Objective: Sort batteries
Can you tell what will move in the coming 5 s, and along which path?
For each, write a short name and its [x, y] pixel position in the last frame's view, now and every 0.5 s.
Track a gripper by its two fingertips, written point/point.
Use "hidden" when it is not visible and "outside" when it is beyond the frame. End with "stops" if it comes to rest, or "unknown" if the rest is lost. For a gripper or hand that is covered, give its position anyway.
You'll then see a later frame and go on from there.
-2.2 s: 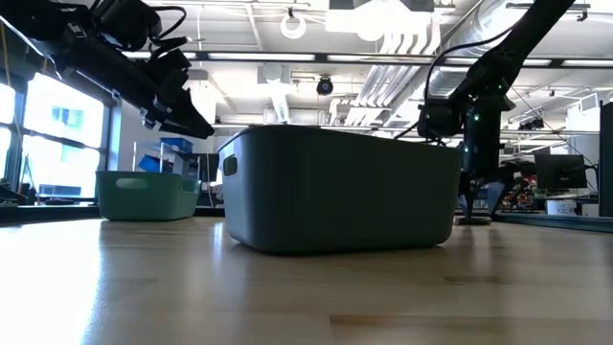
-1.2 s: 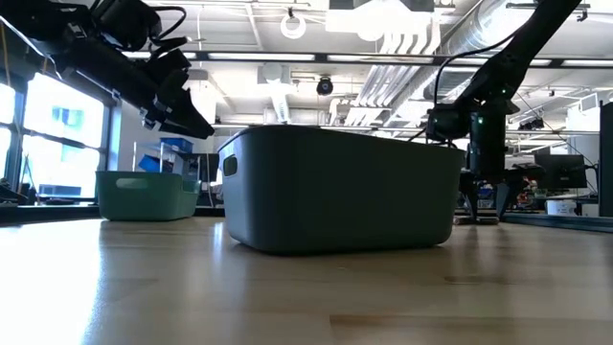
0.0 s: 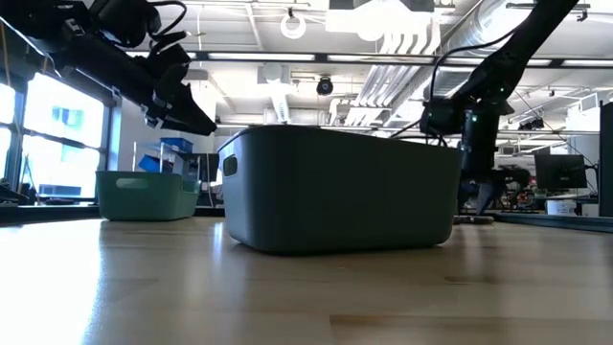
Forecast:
black cylindrical battery: [479, 220] [485, 220] [494, 221] [498, 221] [499, 221] [488, 222] hidden hidden hidden [264, 12] [253, 12]
robot's left gripper: [211, 132]/[216, 129] [211, 132]/[215, 129] [211, 132]/[215, 129] [211, 132]/[215, 129] [211, 133]/[215, 129] [211, 132]/[215, 129] [211, 132]/[216, 128] [225, 111]/[229, 106] [256, 40]/[252, 29] [262, 20]/[256, 3] outside
robot's right gripper: [460, 215]/[479, 214] [459, 202]/[476, 202] [493, 217]/[508, 214] [489, 218]/[505, 215] [492, 224]/[513, 218] [489, 230]/[497, 228] [476, 231]/[478, 230] [346, 155]/[348, 156] [299, 23]/[300, 25] [256, 13]/[258, 15] [246, 11]/[248, 13]

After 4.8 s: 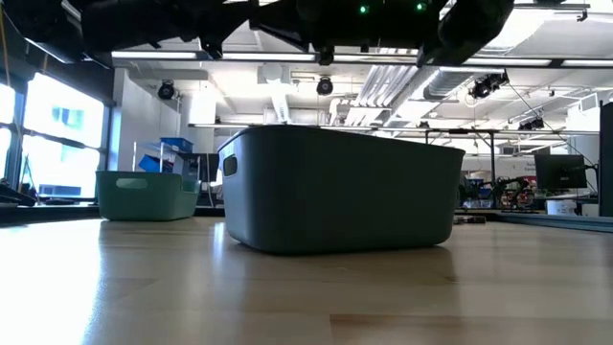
black cylindrical battery: [254, 13] [251, 11] [251, 15] [199, 97] [169, 146] hidden hidden hidden hidden hidden hidden
robot's left gripper: [260, 4]/outside outside [259, 4]/[258, 0] [217, 109]/[219, 109] [170, 162]/[172, 162] [162, 199]/[164, 199] [159, 200]/[166, 202] [182, 158]/[190, 158] [214, 122]/[219, 117] [216, 133]/[220, 128] [216, 132]/[220, 128]
robot's right gripper: [249, 15]/[250, 17] [246, 14]/[247, 17] [244, 19]/[247, 24] [297, 93]/[309, 96] [302, 93]/[314, 96] [302, 93]/[314, 95] [302, 93]/[314, 96] [328, 101]/[338, 102] [444, 189]/[459, 185] [455, 219]/[478, 214] [453, 229]/[475, 226]

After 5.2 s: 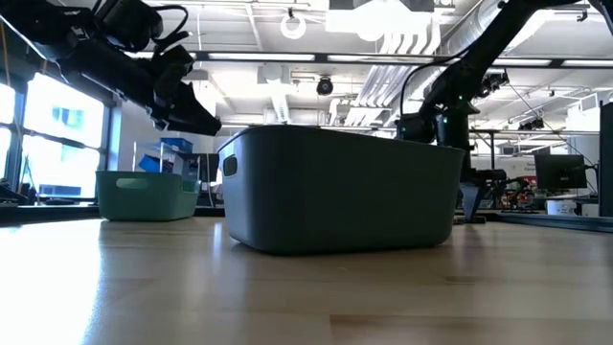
robot's left gripper: [216, 132]/[220, 128] [216, 133]/[220, 128] [216, 133]/[220, 128] [216, 133]/[220, 128] [216, 134]/[220, 128] [215, 135]/[219, 130] [223, 120]/[227, 114] [240, 17]/[231, 2] outside [257, 4]/outside outside
robot's right gripper: [452, 229]/[472, 226] [450, 228]/[470, 226] [440, 228]/[452, 226] [439, 228]/[456, 227] [435, 227]/[447, 226] [449, 221]/[450, 220] [343, 144]/[345, 144] [254, 5]/[255, 7] outside outside outside/[252, 1]

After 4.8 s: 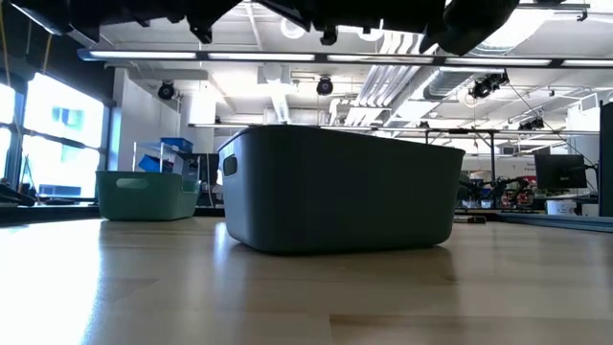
dark green plastic bin: [340, 189] [340, 189] [340, 189] [340, 189] [340, 189] [340, 189] [340, 189] [340, 189] [340, 189] [358, 186] [372, 189]
black cylindrical battery: hidden hidden [251, 3] [202, 77] [164, 153] hidden hidden hidden hidden hidden hidden
robot's left gripper: outside outside outside [231, 66]/[231, 66] [173, 154]/[175, 154] [159, 196]/[162, 196] [163, 207]/[170, 208] [175, 155]/[183, 155] [199, 107]/[203, 103] [204, 109]/[208, 105] [205, 108]/[209, 104]
robot's right gripper: outside [249, 4]/[250, 7] [247, 3]/[250, 7] [282, 58]/[292, 66] [282, 63]/[291, 71] [282, 65]/[291, 73] [282, 65]/[291, 73] [281, 69]/[289, 77] [303, 143]/[303, 144] [323, 204]/[317, 199] [299, 172]/[294, 168]

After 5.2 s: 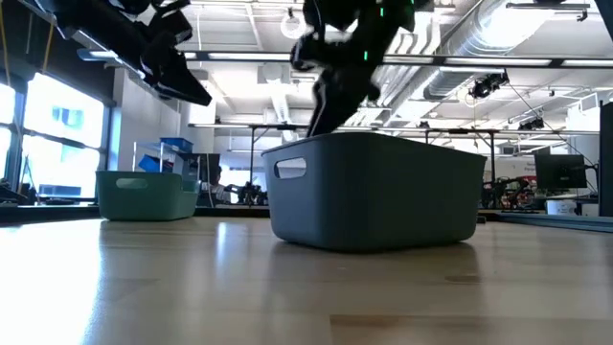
dark green plastic bin: [374, 192] [374, 192] [374, 192] [426, 193] [491, 195] [531, 196] stops
black cylindrical battery: hidden hidden hidden hidden hidden [313, 223] [313, 223] [313, 223] [313, 223] [314, 224] [298, 216]
robot's left gripper: [209, 103]/[211, 100] [225, 73]/[219, 68] [227, 54]/[220, 46] [227, 57]/[221, 48] [227, 58]/[221, 50] [226, 59]/[221, 51] [227, 57]/[221, 49] [227, 58]/[221, 50] [224, 67]/[218, 59] stops
robot's right gripper: [314, 141]/[311, 140] [433, 119]/[414, 134] [435, 161]/[412, 162] [439, 192]/[435, 192] [546, 198]/[546, 197] [605, 192]/[605, 192] [607, 154]/[579, 155] [367, 71]/[367, 80] [306, 206]/[300, 202] [322, 222]/[316, 216] [317, 234]/[315, 232]

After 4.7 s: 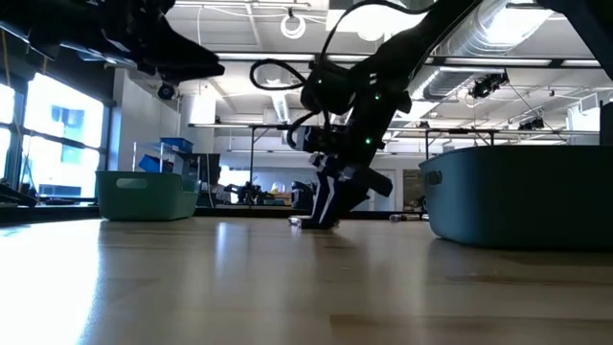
black cylindrical battery: [315, 224] [287, 210] [225, 70] [200, 15] [198, 17] [197, 19] [195, 28] [187, 60] [175, 107] hidden hidden
robot's left gripper: [224, 70]/[218, 61] [224, 69]/[219, 64] [190, 56]/[183, 50] [166, 0]/outside [187, 20]/outside [214, 18]/outside [209, 16]/[206, 12] [211, 66]/[211, 64] [189, 98]/[191, 98] [164, 179]/[166, 180] [161, 203]/[165, 204]
robot's right gripper: [323, 228]/[317, 223] [274, 210]/[274, 210] [196, 32]/[196, 33] [197, 11]/[197, 12] [196, 14]/[197, 16] [195, 18]/[196, 20] [193, 23]/[194, 25] [200, 67]/[208, 78] [274, 131]/[285, 133] [270, 127]/[280, 128] [269, 127]/[279, 128]

